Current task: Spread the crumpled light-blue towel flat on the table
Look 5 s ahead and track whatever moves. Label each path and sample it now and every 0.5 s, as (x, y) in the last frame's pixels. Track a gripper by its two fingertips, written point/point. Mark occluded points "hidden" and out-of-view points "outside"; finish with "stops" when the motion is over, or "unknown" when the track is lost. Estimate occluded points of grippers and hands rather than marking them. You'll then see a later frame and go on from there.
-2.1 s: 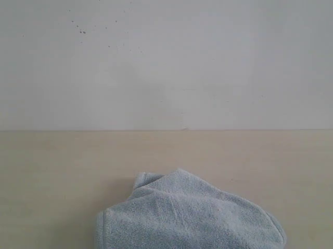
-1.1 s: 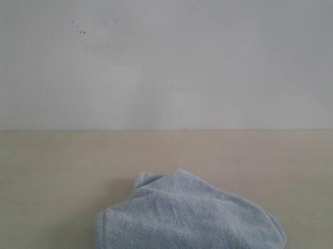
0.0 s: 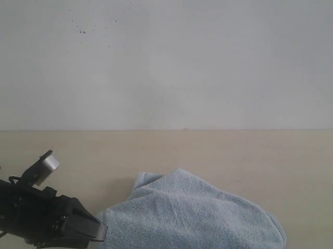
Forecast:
light-blue towel: (188, 219) (188, 219) (190, 219) (185, 216) (168, 210) (152, 205) (142, 201) (139, 204) (137, 209) (135, 210) (135, 211)
robot's left gripper: (92, 243)/(109, 237) (88, 225)/(108, 220) (104, 226)/(120, 222) (129, 209)/(130, 208) (133, 187)/(133, 186) (157, 137)/(157, 136) (145, 121)/(145, 122) (143, 114)/(143, 115) (137, 146)/(137, 148) stops

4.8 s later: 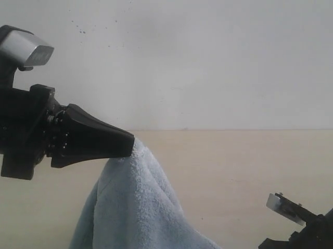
light-blue towel: (135, 210) (135, 213) (144, 209) (165, 182) (164, 220) (173, 222) (169, 221) (168, 221) (169, 220) (166, 220) (150, 227)
robot's left gripper: (137, 147)/(137, 148) (136, 158)/(136, 159) (105, 143)/(106, 145) (50, 126)/(52, 127) (57, 154)/(76, 168) (47, 137)/(74, 149) (68, 193)/(93, 199) (66, 188)/(90, 192) (63, 164)/(80, 167) (58, 162)/(75, 168) outside/(2, 165)
robot's right gripper: outside outside (218, 221)/(219, 221) (267, 155)/(268, 155) (251, 200)/(267, 197) (263, 168)/(284, 168) (222, 199)/(245, 210) (206, 169)/(225, 184) (215, 186)/(237, 198) (222, 169)/(222, 169) outside

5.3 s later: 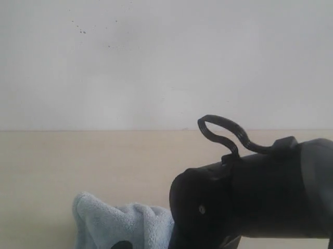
robot's left gripper: outside outside outside outside outside outside outside outside (8, 180)/(10, 182) outside outside
robot's right gripper: outside outside (225, 231)/(243, 196) outside/(270, 239) outside outside/(240, 236) (212, 203)/(213, 203) outside outside (204, 171)/(233, 161) (205, 166)/(234, 159)

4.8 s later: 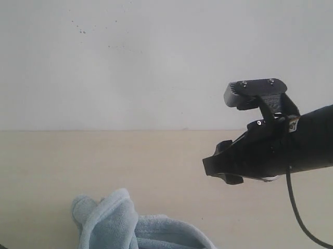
light-blue towel: (134, 230) (134, 230) (132, 230) (134, 223) (154, 200) (162, 218) (166, 221) (171, 224) (172, 225) (173, 225) (166, 213)
robot's left gripper: outside outside outside outside outside outside (31, 241)/(33, 245) (33, 230)/(35, 234) (40, 234)/(41, 239) (40, 235)/(41, 239) outside
robot's right gripper: (206, 170)/(235, 163) (204, 160)/(234, 154) (188, 210)/(215, 202) (182, 226)/(184, 225) (278, 126)/(279, 126) (283, 211)/(284, 211) outside (236, 174)/(263, 175) (208, 178)/(232, 175) (257, 181)/(258, 180) (308, 124)/(309, 124)

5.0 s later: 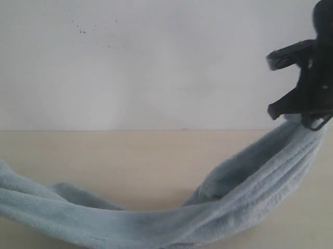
light-blue towel: (166, 213) (159, 198) (163, 139) (168, 92) (175, 188) (180, 207) stops
robot's left gripper: outside outside outside/(1, 117) outside/(3, 18) (16, 173)/(19, 174) (6, 210)/(13, 213) outside/(14, 213) (32, 182)/(34, 183) (58, 164)/(60, 164) (57, 169)/(59, 169) (63, 181)/(64, 182)
robot's right gripper: (308, 124)/(309, 124) outside outside outside outside outside outside outside (322, 162)/(323, 162) (313, 167)/(314, 167) (312, 169)/(313, 169)

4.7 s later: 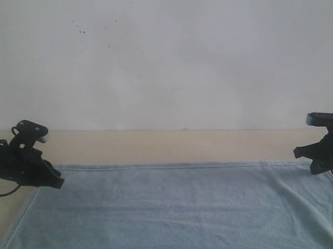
robot's left gripper: (60, 177)/(61, 178) (65, 175)/(66, 176) (51, 118)/(53, 118) (74, 170)/(75, 171) (70, 172)/(72, 173) (76, 147)/(77, 148) outside outside outside outside outside
robot's right gripper: (312, 173)/(313, 173) (313, 165)/(314, 165) (318, 116)/(319, 117) (319, 162)/(321, 162) (320, 160)/(321, 160) (319, 161)/(320, 161) outside (309, 160)/(310, 160) outside outside outside

